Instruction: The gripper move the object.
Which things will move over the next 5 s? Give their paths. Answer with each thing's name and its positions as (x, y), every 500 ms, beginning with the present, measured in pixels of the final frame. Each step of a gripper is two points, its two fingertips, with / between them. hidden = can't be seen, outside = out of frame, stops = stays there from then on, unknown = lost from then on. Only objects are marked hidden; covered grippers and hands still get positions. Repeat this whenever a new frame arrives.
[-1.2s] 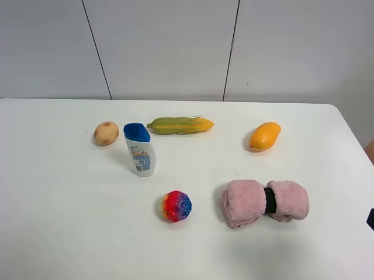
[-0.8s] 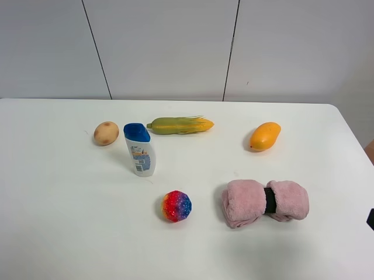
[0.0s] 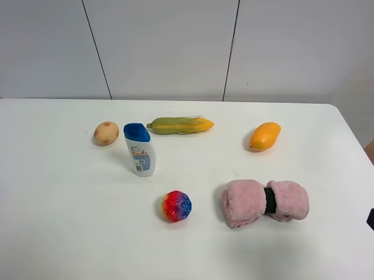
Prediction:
rainbow speckled ball: (176, 206) (176, 206) (176, 206) (176, 206) (176, 206) (176, 206) (176, 206) (178, 202) (180, 193) (183, 184) (145, 147)
black robot gripper: outside outside (86, 118)/(87, 109) (155, 176)/(151, 168) (183, 202)/(173, 190) (185, 213)/(170, 194) (184, 218)/(170, 198) (184, 216)/(172, 195) (187, 207)/(174, 186) (190, 198)/(176, 177) (156, 155)/(143, 138)

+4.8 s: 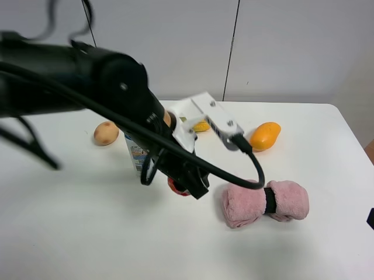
rainbow speckled ball: (184, 179) (85, 98) (45, 147) (69, 163) (74, 160) (62, 172) (51, 184) (46, 191) (43, 197) (46, 196) (43, 198)
black robot gripper: (192, 192)/(178, 172) (102, 99)/(90, 86) (56, 146)/(48, 138) (79, 162)/(70, 153) (84, 160)/(75, 151) (85, 159)/(77, 149) (87, 158)/(78, 146) outside outside outside outside

